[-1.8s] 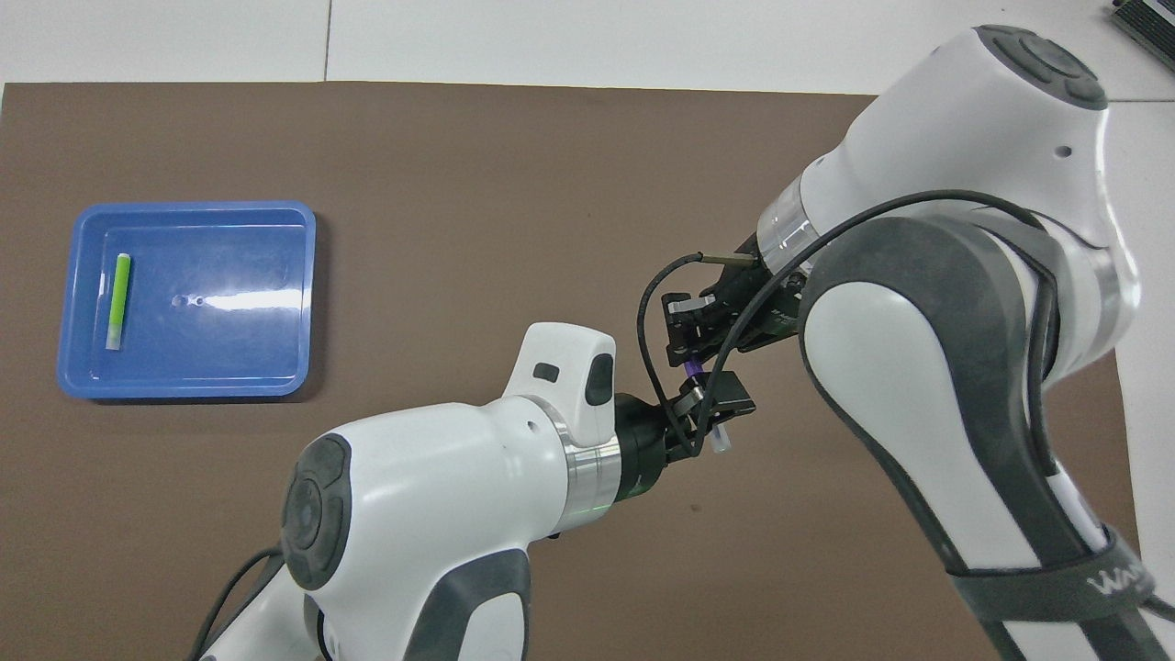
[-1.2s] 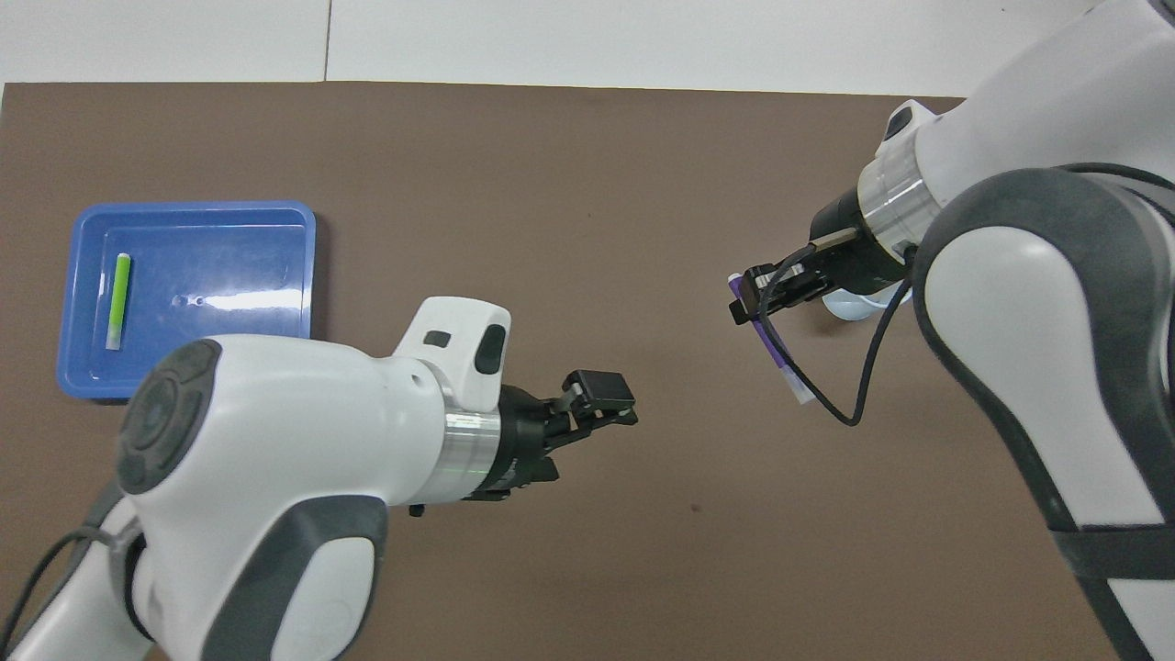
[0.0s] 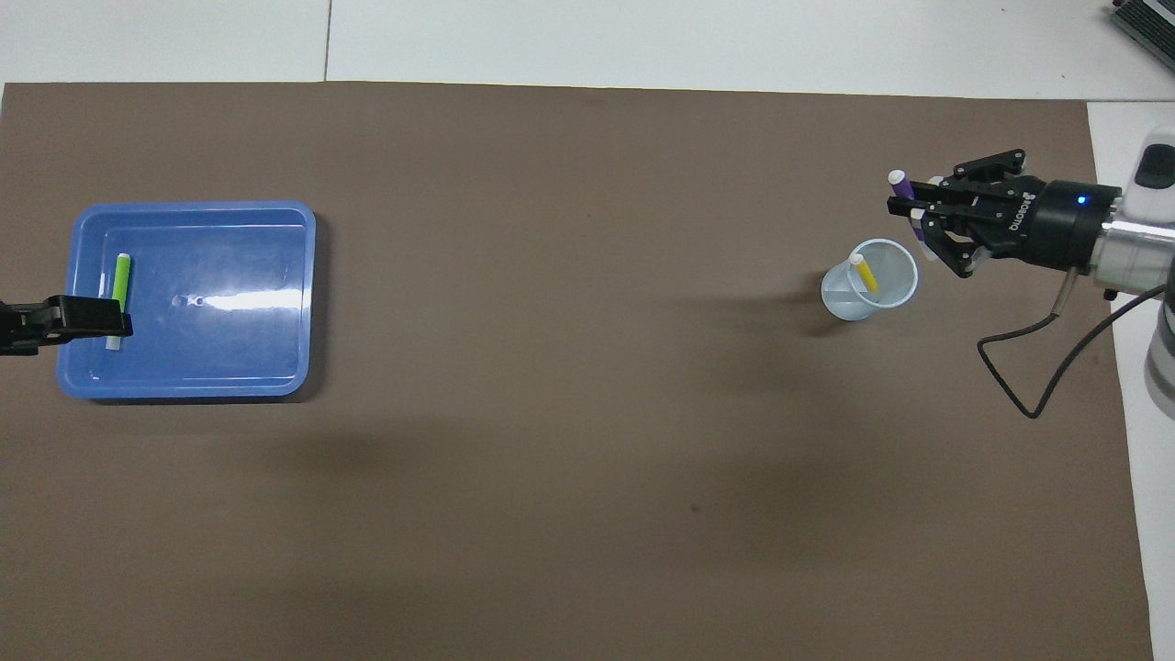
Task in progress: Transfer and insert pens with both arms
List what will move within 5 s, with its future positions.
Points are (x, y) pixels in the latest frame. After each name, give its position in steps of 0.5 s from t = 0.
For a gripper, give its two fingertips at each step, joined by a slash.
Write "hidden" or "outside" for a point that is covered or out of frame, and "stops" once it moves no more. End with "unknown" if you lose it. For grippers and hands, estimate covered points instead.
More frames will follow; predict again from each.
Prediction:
purple pen: (913, 217) (903, 226) (891, 243) (879, 260) (868, 275) stops
green pen: (119, 301) (119, 301) (119, 301) (119, 301) (119, 301) (119, 301) (119, 301) (121, 301) (123, 287) (213, 295) (358, 320)
robot's left gripper: (124, 325)/(35, 344) (92, 297)/(4, 299) (127, 304)/(53, 301) (158, 324)/(91, 319) (147, 331)/(80, 326) (146, 331)/(88, 326) (131, 329)/(100, 326) (121, 328)/(106, 326) (122, 316)/(105, 315) (226, 317)/(209, 319) (388, 338)/(371, 344)
robot's right gripper: (896, 191)/(888, 204) (887, 199)/(879, 212) (871, 215)/(864, 227) (875, 220)/(860, 247) (907, 205)/(874, 265) (948, 183)/(896, 232) (1003, 204)/(931, 236) (1067, 261)/(977, 273) (1151, 344)/(1045, 342) (1136, 349)/(1030, 349) (1119, 345)/(1014, 347)

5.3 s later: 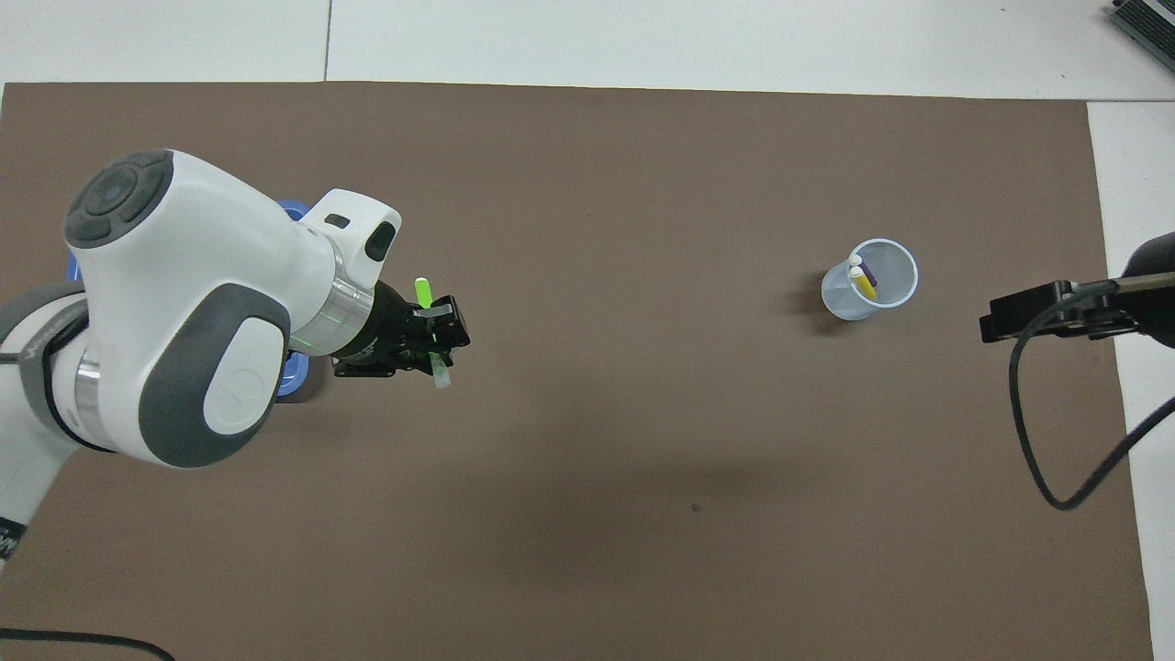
green pen: (431, 332) (516, 339) (635, 342) (697, 338) (719, 331) (720, 323) (719, 313) (722, 312) (722, 310) (741, 299) (823, 233)
robot's left gripper: (448, 355)/(431, 362) (536, 359)/(521, 369) (674, 370)/(658, 381) (729, 352)/(715, 365) (756, 351)/(741, 364) (755, 337)/(740, 351) (754, 328)/(740, 342) (754, 327)/(740, 341) (760, 322)/(735, 347) (756, 318)/(697, 380) (612, 247)/(571, 322)
robot's right gripper: (1093, 328)/(992, 330) (983, 271)/(901, 269) (782, 251)/(711, 237) (737, 267)/(672, 259) (721, 277)/(674, 274) (719, 291)/(681, 291) (713, 294)/(682, 295) (707, 294)/(692, 295) (707, 293)/(693, 293) (716, 287)/(703, 290) (816, 215)/(806, 220)

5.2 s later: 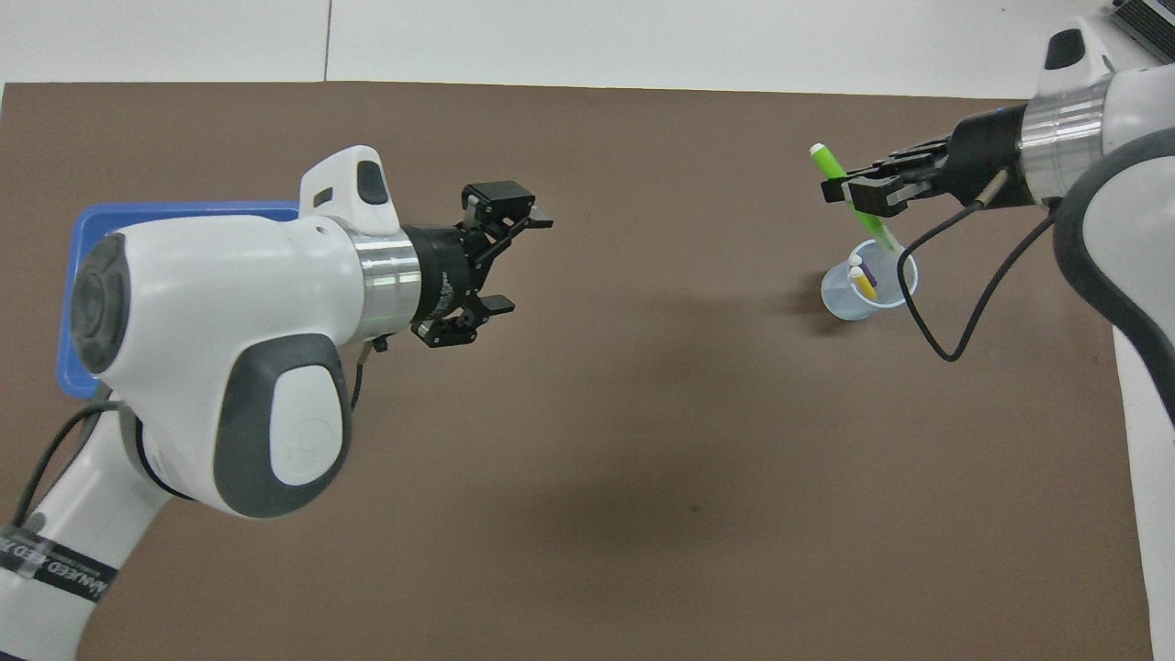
green pen: (857, 200) (900, 177) (902, 202) (893, 221) (888, 242) (882, 262) stops
robot's left gripper: (537, 217)/(504, 296) (371, 213)/(331, 283) (254, 243)/(192, 299) (168, 254)/(92, 304) (130, 268)/(40, 305) (106, 337)/outside (135, 351)/(26, 375) (142, 356)/(35, 378) (143, 329)/(34, 350) (144, 331)/(35, 352) (137, 337)/(28, 359)
robot's right gripper: (840, 181)/(830, 188) (882, 156)/(873, 166) (884, 184)/(875, 196) (879, 203)/(870, 214) (868, 214)/(860, 225) (881, 199)/(849, 242) (880, 180)/(830, 223) (902, 179)/(843, 212) (942, 190)/(878, 223) (1039, 263)/(951, 273) (1157, 309)/(1048, 315)

